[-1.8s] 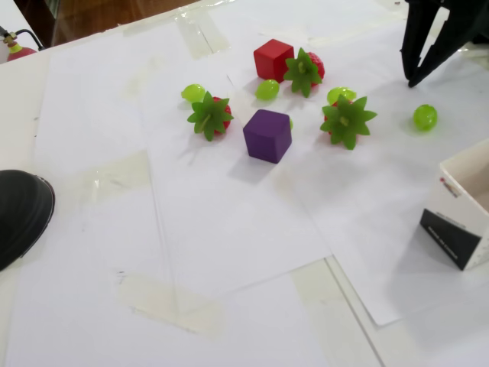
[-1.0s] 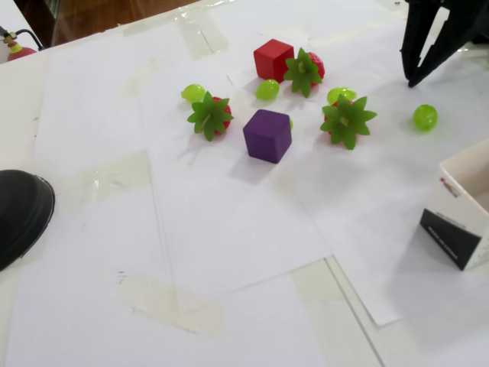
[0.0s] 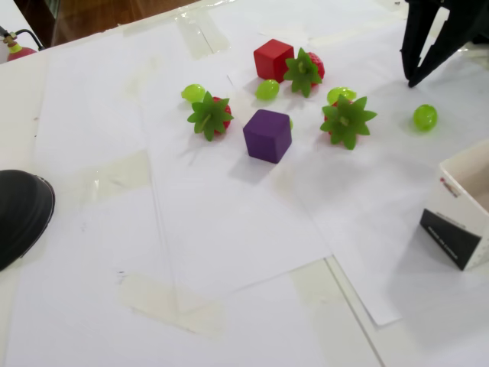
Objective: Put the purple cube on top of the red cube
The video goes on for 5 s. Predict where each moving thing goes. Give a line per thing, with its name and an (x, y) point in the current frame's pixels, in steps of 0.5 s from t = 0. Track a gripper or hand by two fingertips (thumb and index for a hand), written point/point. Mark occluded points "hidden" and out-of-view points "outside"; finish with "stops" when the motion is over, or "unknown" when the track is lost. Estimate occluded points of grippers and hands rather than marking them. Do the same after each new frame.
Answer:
black robot gripper: (408, 80)/(411, 86) (402, 78)/(404, 84) outside outside outside outside (264, 78)/(278, 84) (255, 90)/(283, 102) (243, 105)/(290, 124) (232, 119)/(296, 145) (238, 132)/(294, 151)

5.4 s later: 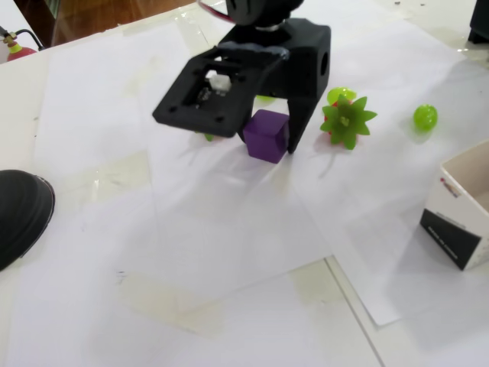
purple cube: (267, 135) (274, 134) (261, 88) (252, 41) (261, 25) (271, 25) (272, 31) stops
green grape: hidden hidden (293, 127) (297, 135) (301, 143) (304, 149) stops
black robot gripper: (246, 142)/(290, 153) (255, 140)/(294, 151) (239, 92)/(282, 109) (230, 38)/(271, 61) (240, 17)/(278, 44) (252, 17)/(286, 44) (252, 22)/(284, 50) (251, 23)/(282, 51) (245, 29)/(288, 57) (241, 24)/(293, 57) outside

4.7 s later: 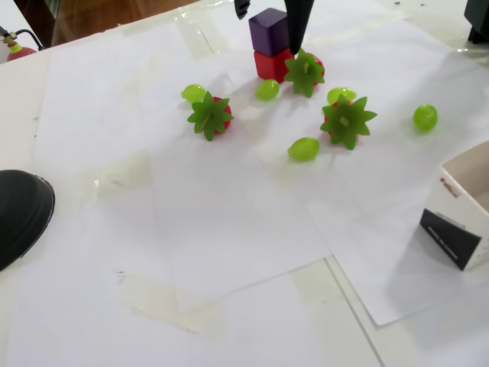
purple cube: (270, 32) (270, 32) (270, 32) (270, 32) (270, 32) (270, 32) (277, 32) (258, 28) (251, 142) (251, 142) (255, 113)
red cube: (274, 60) (274, 60) (274, 60) (274, 60) (274, 60) (274, 60) (278, 61) (279, 60) (273, 51) (246, 5) (267, 148)
black robot gripper: (241, 18)/(294, 54) outside outside (387, 57)/(389, 64) (384, 78)/(386, 84) (378, 78)/(380, 85) (392, 79)/(395, 86) (405, 79)/(408, 86) stops
human hand: outside outside outside outside outside outside (303, 50)/(268, 62) (281, 34)/(240, 47) (282, 104)/(222, 130) (273, 2)/(223, 9) (306, 134)/(227, 169)

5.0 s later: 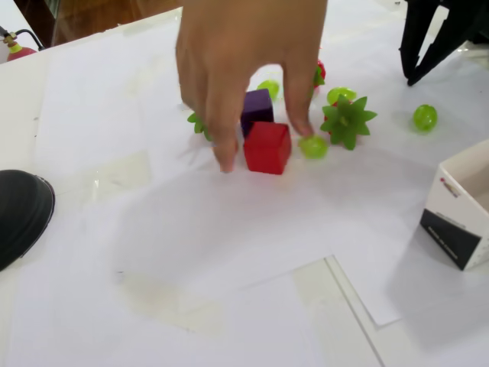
purple cube: (255, 113) (252, 17) (275, 36) (288, 48) stops
green grape: (313, 146) (309, 165) stops
black robot gripper: (406, 78)/(410, 85) (406, 78)/(410, 85) (405, 79)/(409, 87) (404, 80)/(408, 88) outside outside outside outside (289, 5)/(296, 32) (290, 27)/(291, 53) (290, 44)/(285, 66)
human hand: (306, 134)/(227, 169) (270, 3)/(225, 11) outside outside outside outside outside outside outside outside outside

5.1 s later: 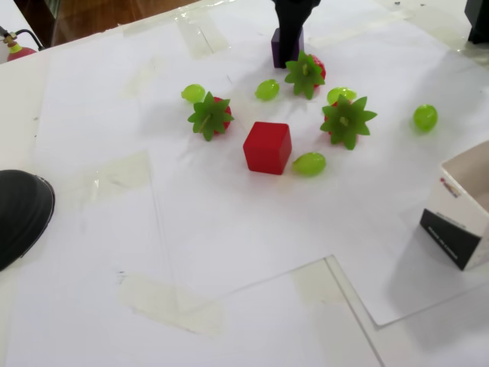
purple cube: (288, 48) (288, 47) (288, 51) (265, 18) (253, 2) (270, 49) (268, 72) (267, 94) (265, 111) (265, 118) (263, 120)
black robot gripper: (290, 45)/(283, 67) (290, 46)/(284, 67) (291, 50)/(287, 71) (261, 17)/(270, 39) (238, 2)/(264, 22) (244, 58)/(289, 81) (243, 74)/(286, 102) (242, 90)/(284, 123) (241, 102)/(282, 138) (241, 107)/(280, 145) (240, 110)/(280, 149)

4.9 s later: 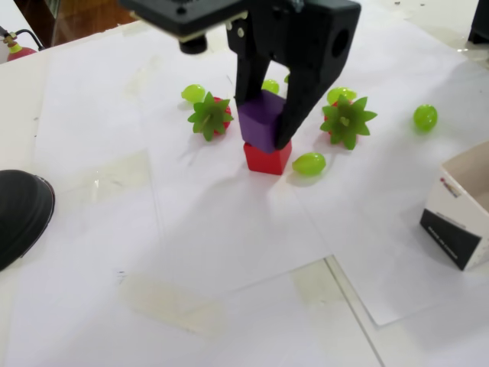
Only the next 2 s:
black robot gripper: (240, 110)/(279, 149) (240, 108)/(284, 147) (236, 97)/(298, 149) (228, 82)/(307, 150) (222, 74)/(305, 146)

